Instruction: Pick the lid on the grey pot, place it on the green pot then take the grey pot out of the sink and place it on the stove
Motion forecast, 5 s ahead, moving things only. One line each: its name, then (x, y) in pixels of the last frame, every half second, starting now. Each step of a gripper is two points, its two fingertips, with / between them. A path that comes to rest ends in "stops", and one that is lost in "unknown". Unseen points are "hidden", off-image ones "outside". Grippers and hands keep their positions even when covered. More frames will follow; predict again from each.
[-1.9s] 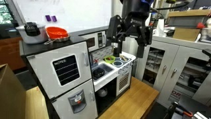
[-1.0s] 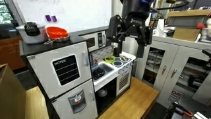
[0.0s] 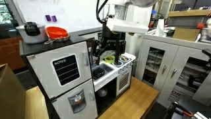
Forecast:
gripper: (115, 63)/(98, 65) (112, 57)/(98, 60) (111, 54)/(98, 57) (111, 54)/(98, 57) (112, 54)/(98, 57) (113, 57)/(102, 60) (110, 58)/(100, 61) (110, 59)/(100, 62) (106, 64)/(98, 68) (103, 67)/(96, 70) (102, 68)/(95, 71)

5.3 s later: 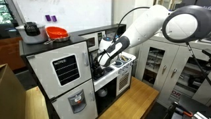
black pot lid: (99, 72) (99, 72) (99, 72) (100, 72) (100, 71) (100, 71) (100, 71) (100, 71) (100, 70) (102, 67) (107, 62)
gripper: (101, 68)/(94, 71) (100, 69)/(94, 72) (99, 69)/(96, 70) (99, 69)/(99, 69) (102, 68)/(99, 69) (103, 68)/(96, 70) (103, 70)/(99, 71) (102, 70)/(100, 71) (102, 70)/(99, 71) (104, 66)/(101, 67) (110, 61)/(107, 61)

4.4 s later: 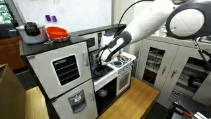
black pot lid: (101, 68) (106, 63) (110, 58) (111, 57) (110, 57) (109, 58) (109, 58) (109, 58) (109, 58) (109, 58) hidden
gripper: (103, 67)/(100, 68) (109, 62)/(106, 62) (113, 57)/(110, 57) (112, 56)/(110, 56) (111, 56)/(108, 56) (115, 54)/(107, 54) (115, 55)/(107, 56) (116, 55)/(108, 56) (115, 60)/(107, 63) (113, 66)/(104, 68) (111, 71)/(103, 71)

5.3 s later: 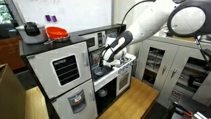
small grey pot: (100, 73) (100, 73) (100, 73) (100, 73) (100, 73) (100, 70) (105, 66) (114, 64) (123, 65) (126, 61) (124, 60)
gripper: (110, 69)/(102, 70) (110, 68)/(101, 68) (110, 70)/(102, 71) (108, 72)/(103, 72) (106, 72)/(106, 72) (105, 70)/(105, 70) (111, 64)/(110, 64) (122, 64)/(121, 64) (130, 64)/(130, 63) (132, 61)/(132, 61) (127, 60)/(127, 60)

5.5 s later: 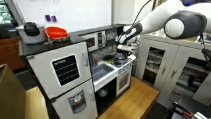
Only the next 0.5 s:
gripper: (126, 58)/(125, 58) (124, 57)/(119, 56)

